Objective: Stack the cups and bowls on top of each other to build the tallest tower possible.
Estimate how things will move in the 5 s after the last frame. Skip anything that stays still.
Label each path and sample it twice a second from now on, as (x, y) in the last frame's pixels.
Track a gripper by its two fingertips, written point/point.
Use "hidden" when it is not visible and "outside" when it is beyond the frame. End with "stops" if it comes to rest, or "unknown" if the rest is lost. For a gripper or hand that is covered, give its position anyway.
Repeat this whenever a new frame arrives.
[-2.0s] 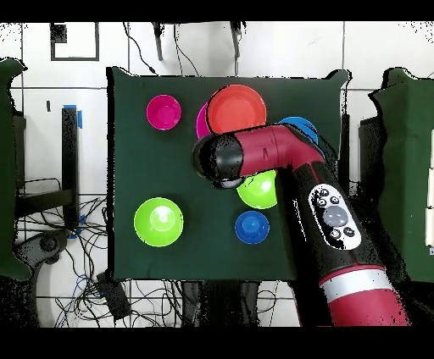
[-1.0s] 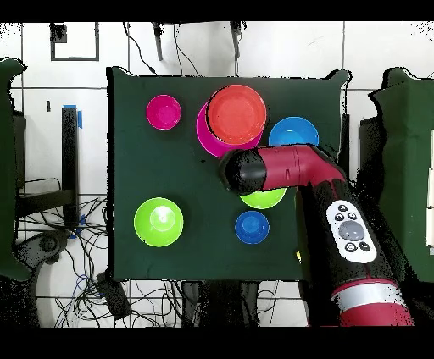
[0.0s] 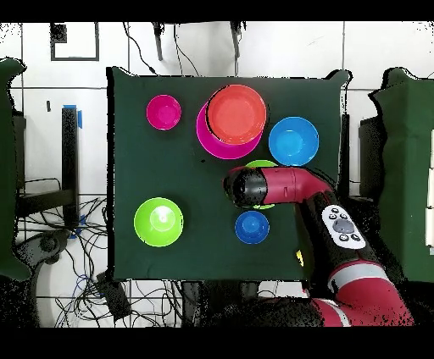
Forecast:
green bowl: (262, 185) (259, 186) (256, 191) (256, 195) (266, 187) (274, 182) (275, 184) (273, 184) (271, 171) (269, 156) (266, 140)
gripper: (233, 185)/(246, 182) (231, 192)/(243, 190) (231, 197)/(243, 195) (233, 197)/(244, 194) (243, 191)/(247, 190) (250, 184)/(251, 184) (251, 188)/(251, 188) (246, 193)/(246, 193) (245, 182)/(245, 182) (247, 165)/(247, 165) (244, 152)/(244, 152)

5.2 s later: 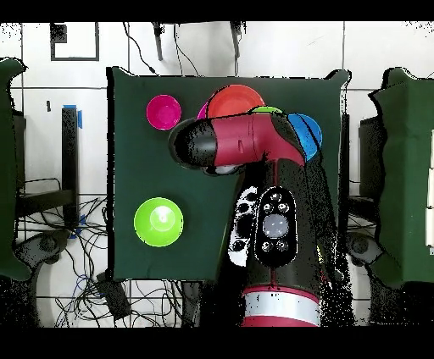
green bowl: (264, 134) (258, 125) hidden hidden (232, 121) (234, 121) (237, 123) (240, 124) (240, 126) hidden (231, 137)
red bowl: (237, 114) (237, 114) (237, 114) (235, 115) (234, 117) (237, 118) (239, 121) (241, 122) (242, 125) hidden hidden
gripper: (240, 147)/(240, 147) (234, 137)/(234, 137) (223, 129)/(223, 129) (209, 130)/(209, 130) (209, 133)/(209, 133) (215, 134)/(215, 134) (213, 137)/(226, 133) (218, 138)/(231, 134) (217, 142)/(230, 138) (212, 144)/(226, 142) (211, 138)/(225, 135)

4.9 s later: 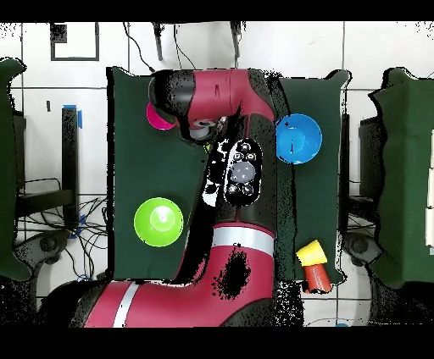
gripper: (211, 139)/(225, 137) (209, 137)/(223, 135) (190, 132)/(205, 131) (165, 126)/(179, 127) (166, 121)/(180, 122) (177, 118)/(190, 119) (181, 122)/(193, 124) (181, 125)/(193, 127) (180, 126)/(192, 129) (176, 126)/(188, 129) (172, 116)/(185, 119)

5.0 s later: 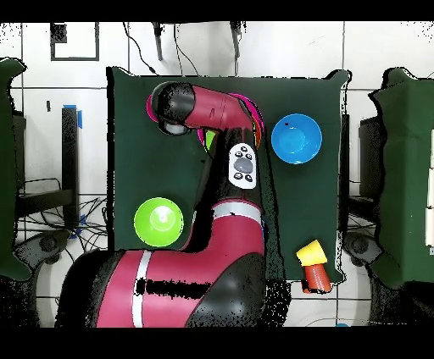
small pink bowl: (163, 106) (163, 106) (163, 106) (163, 107) (164, 112) (166, 111) (165, 107) (161, 101) (157, 98) (154, 105) (154, 99)
gripper: (172, 117)/(186, 120) (169, 111)/(182, 114) (166, 107)/(179, 110) (166, 114)/(179, 117) (170, 124)/(182, 127) (172, 119)/(184, 121) (174, 105)/(179, 106) (174, 100)/(177, 101) (174, 98)/(176, 98) (171, 103)/(171, 103) (171, 100)/(171, 100)

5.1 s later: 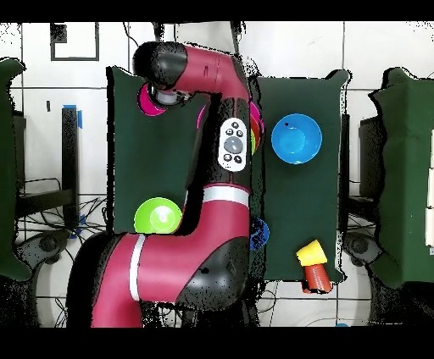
small pink bowl: (154, 98) (156, 106) (170, 108) (182, 114) (186, 129) (191, 136) (210, 148) (229, 157) (242, 151) (237, 137) (233, 140)
gripper: (172, 98)/(172, 98) (174, 109)/(174, 109) (192, 111)/(192, 111) (207, 115)/(207, 115) (207, 134)/(207, 134) (212, 141)/(212, 141) (230, 151)/(230, 151) (251, 161)/(251, 161) (261, 150)/(261, 150) (256, 128)/(256, 128) (230, 126)/(244, 128)

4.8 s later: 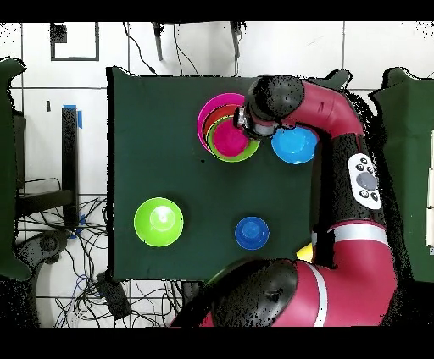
gripper: (244, 128)/(247, 128) (226, 124)/(240, 126) (222, 126)/(235, 128) (220, 145)/(234, 146) (226, 148)/(240, 149) (244, 150)/(258, 149) (261, 149)/(275, 147) (274, 141)/(288, 138) (270, 152)/(284, 149) (261, 181)/(276, 179) (257, 205)/(271, 204)

